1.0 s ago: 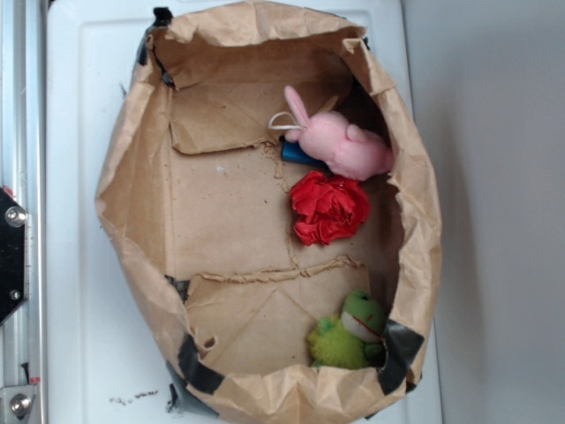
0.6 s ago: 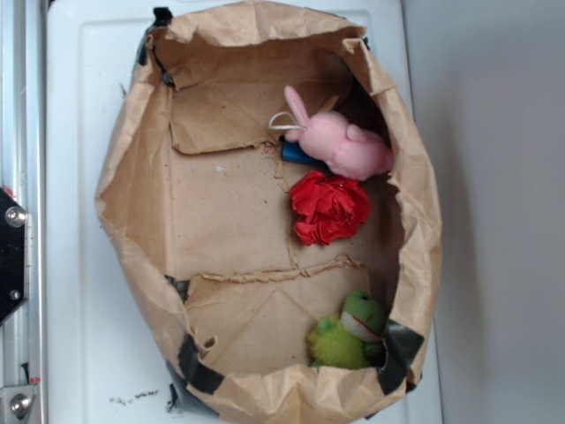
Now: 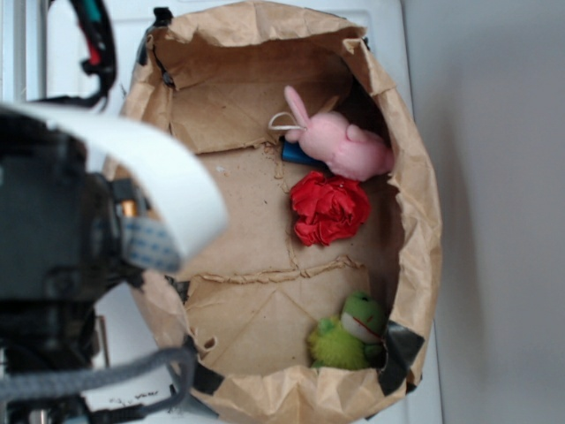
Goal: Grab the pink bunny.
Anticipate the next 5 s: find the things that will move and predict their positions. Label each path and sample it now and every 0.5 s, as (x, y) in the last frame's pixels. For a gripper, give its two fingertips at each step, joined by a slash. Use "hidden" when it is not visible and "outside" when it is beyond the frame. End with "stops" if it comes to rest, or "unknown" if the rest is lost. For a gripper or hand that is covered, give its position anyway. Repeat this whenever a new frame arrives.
pink plush bunny: (342, 145) (342, 145) (342, 145) (342, 145) (342, 145) (342, 145) (342, 145) (345, 146) (348, 146) (348, 149) (350, 153)
black robot gripper: outside (174, 293)/(162, 193) (251, 263)/(247, 161) (260, 255)/(266, 155) (269, 247)/(284, 148) (262, 242)/(291, 147) (275, 217)/(310, 129) (308, 195)/(339, 111) (329, 190)/(355, 109) (331, 198)/(357, 115) (335, 203)/(360, 125)

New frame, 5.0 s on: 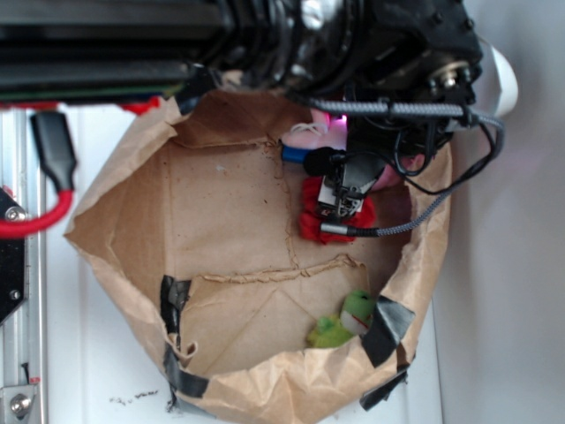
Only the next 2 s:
pink plush bunny: (350, 153) (351, 155) (347, 156) (311, 169) (296, 174)
red fabric flower: (337, 208) (339, 207) (337, 207) (315, 221) (315, 217)
black robot gripper: (335, 203)/(360, 125) (338, 187)/(354, 138) (334, 182)/(346, 144) (300, 195)/(312, 155) (289, 201)/(296, 160)

